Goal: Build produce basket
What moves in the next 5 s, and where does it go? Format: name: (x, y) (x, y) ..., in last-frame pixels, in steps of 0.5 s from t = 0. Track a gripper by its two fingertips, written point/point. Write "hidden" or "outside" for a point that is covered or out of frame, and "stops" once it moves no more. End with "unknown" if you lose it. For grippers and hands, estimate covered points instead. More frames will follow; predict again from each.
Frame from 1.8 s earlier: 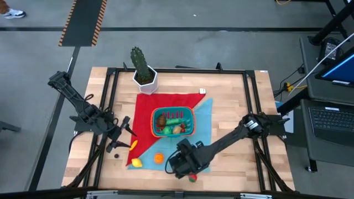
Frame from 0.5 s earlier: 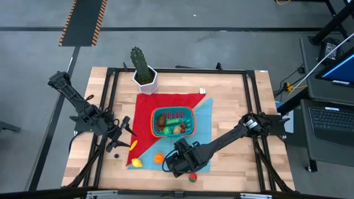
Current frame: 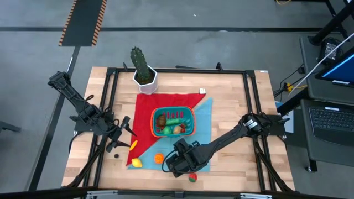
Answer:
robot's right gripper: (175, 156)/(182, 151) (174, 158)/(184, 151) (175, 158)/(185, 150) (177, 156)/(187, 150) (177, 156)/(188, 150) (175, 156)/(186, 151) (176, 156)/(187, 151) (176, 156)/(187, 151) (178, 154)/(185, 151) (178, 153)/(185, 150) (177, 147)/(184, 144)

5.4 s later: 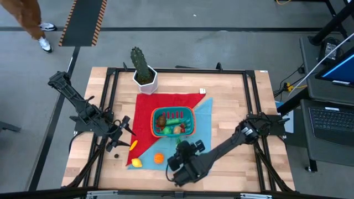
yellow toy pineapple: (179, 145) (173, 149) (171, 140) (173, 125) hidden hidden hidden hidden hidden hidden hidden
robot's right gripper: (177, 148)/(184, 144) (170, 153)/(176, 148) (168, 144)/(174, 140) (170, 126)/(176, 123) (172, 123)/(177, 118) (173, 121)/(178, 115) (172, 121)/(178, 114) (172, 122)/(178, 115) (172, 124)/(178, 117) (171, 124)/(180, 114) (169, 128)/(178, 116)

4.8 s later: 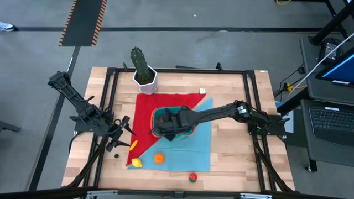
robot's right gripper: (170, 126)/(178, 115) (171, 130)/(181, 119) (176, 147)/(187, 136) (177, 151)/(186, 138) (175, 159)/(183, 145) (181, 164)/(192, 153) (194, 177)/(208, 173) (190, 177)/(204, 173) (187, 180)/(201, 174) (185, 184)/(199, 180) (185, 178)/(199, 177)

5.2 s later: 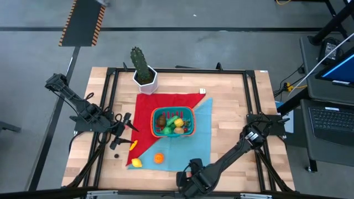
red toy strawberry: hidden hidden hidden hidden hidden hidden (189, 163) (182, 149) (179, 144) (177, 127) hidden
robot's right gripper: (185, 178)/(199, 178) (185, 178)/(199, 178) (186, 176)/(200, 176) (188, 176)/(200, 177) (190, 177)/(197, 177) (189, 177)/(196, 177) (186, 164)/(193, 162) (178, 150)/(185, 146) (176, 145)/(183, 140) (174, 126)/(181, 122) (166, 120)/(171, 115)

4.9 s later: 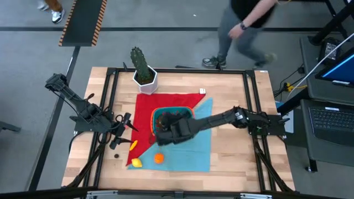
robot's left gripper: (139, 132)/(134, 142) (138, 132)/(133, 142) (138, 132)/(133, 142) (138, 132)/(134, 142) (138, 132)/(134, 142) (138, 132)/(134, 142) (139, 131)/(134, 141) (141, 126)/(138, 136) (141, 126)/(138, 136) (141, 122)/(140, 131) (137, 120)/(138, 130)
robot's right gripper: (168, 121)/(173, 116) (164, 119)/(168, 114) (163, 121)/(168, 114) (164, 121)/(169, 114) (171, 120)/(174, 116) (178, 117)/(178, 117) (194, 109)/(194, 109) (198, 109)/(198, 109) stops

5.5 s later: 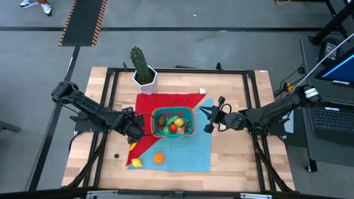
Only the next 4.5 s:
robot's left gripper: (136, 120)/(137, 130) (135, 120)/(137, 129) (132, 119)/(134, 131) (129, 124)/(131, 135) (124, 121)/(126, 132) (126, 122)/(127, 133) (125, 122)/(127, 133) (125, 123)/(127, 133) (127, 126)/(129, 133) (130, 129)/(131, 131)

